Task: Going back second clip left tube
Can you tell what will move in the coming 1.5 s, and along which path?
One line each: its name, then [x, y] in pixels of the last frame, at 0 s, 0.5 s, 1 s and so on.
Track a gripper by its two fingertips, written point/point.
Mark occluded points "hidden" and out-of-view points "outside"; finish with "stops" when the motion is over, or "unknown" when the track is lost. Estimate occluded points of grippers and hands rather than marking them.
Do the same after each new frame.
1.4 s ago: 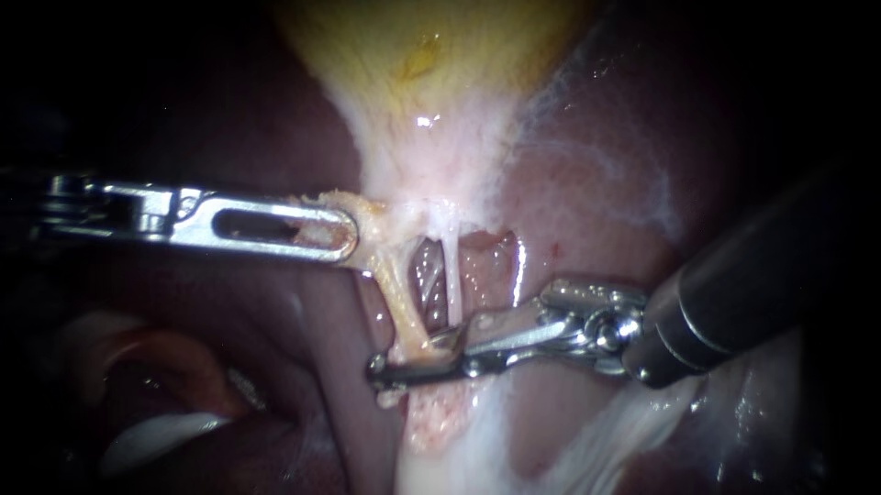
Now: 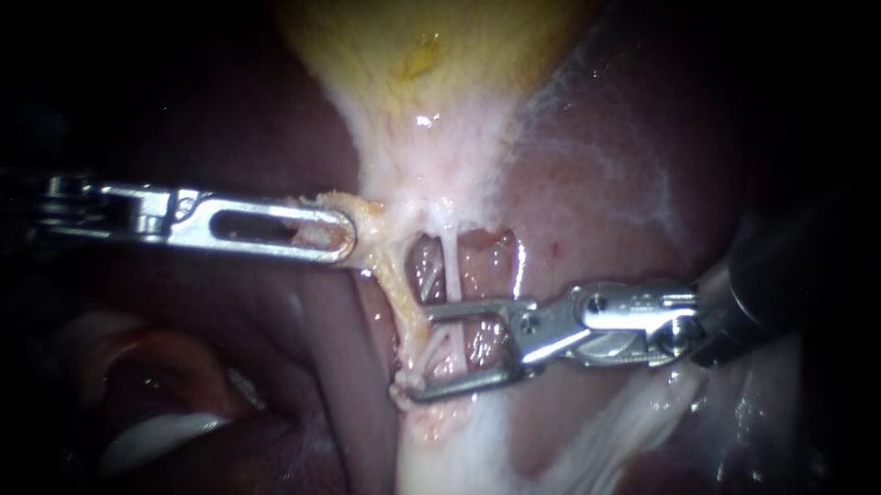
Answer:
white surgical clip: [420, 367] [399, 374] stops
right gripper: [410, 315]/[402, 393] [435, 292]/[436, 370] [505, 256]/[508, 337] [535, 252]/[538, 334]

